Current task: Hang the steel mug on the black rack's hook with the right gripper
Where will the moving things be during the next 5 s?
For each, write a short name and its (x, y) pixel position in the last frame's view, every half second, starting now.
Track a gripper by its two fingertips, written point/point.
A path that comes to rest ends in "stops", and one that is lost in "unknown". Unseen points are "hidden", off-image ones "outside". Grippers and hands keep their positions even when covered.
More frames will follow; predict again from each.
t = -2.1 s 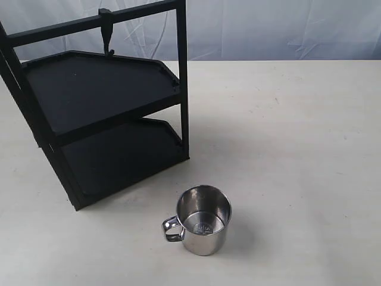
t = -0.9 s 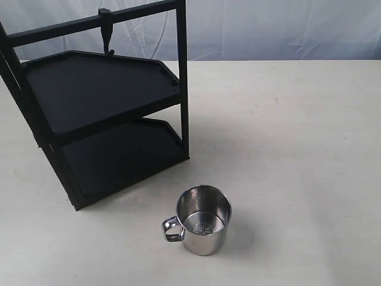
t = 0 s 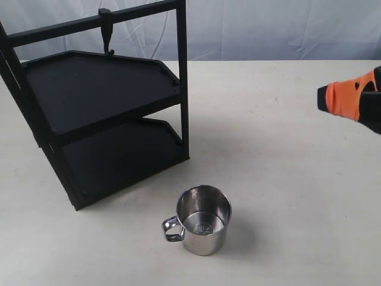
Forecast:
steel mug: (202, 220) (202, 220) (202, 220) (202, 221) (201, 222) (200, 225) (200, 231) (145, 244) (123, 164) (114, 121) (112, 105)
robot's right gripper: (343, 95)/(368, 93) (288, 133)/(317, 129) (244, 165)/(271, 160) (222, 195)/(248, 186) (222, 196)/(248, 188) (226, 199)/(251, 190) (232, 199)/(234, 199) (186, 202)/(188, 203) (178, 135)/(179, 137) (174, 107)/(174, 109) (174, 105)/(175, 107)

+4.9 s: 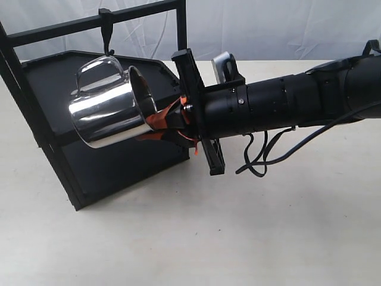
steel mug: (112, 105) (113, 105) (115, 102) (110, 88) (117, 85) (118, 87) (117, 92) (119, 94) stops
robot's right gripper: (174, 105)/(175, 107) (175, 105)/(176, 107) (176, 99)/(176, 101) (175, 89)/(175, 92) (180, 89)/(181, 91) (178, 94)/(179, 96) (176, 85)/(185, 113) (186, 68)/(196, 95) (217, 68)/(231, 85) (324, 65)/(324, 65) outside

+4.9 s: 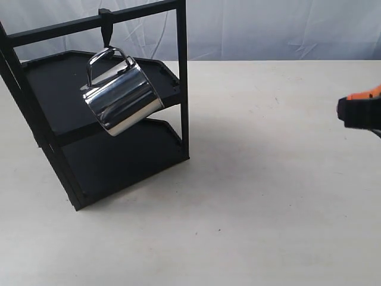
robot's right gripper: (380, 108)/(380, 108) outside outside outside outside outside stops

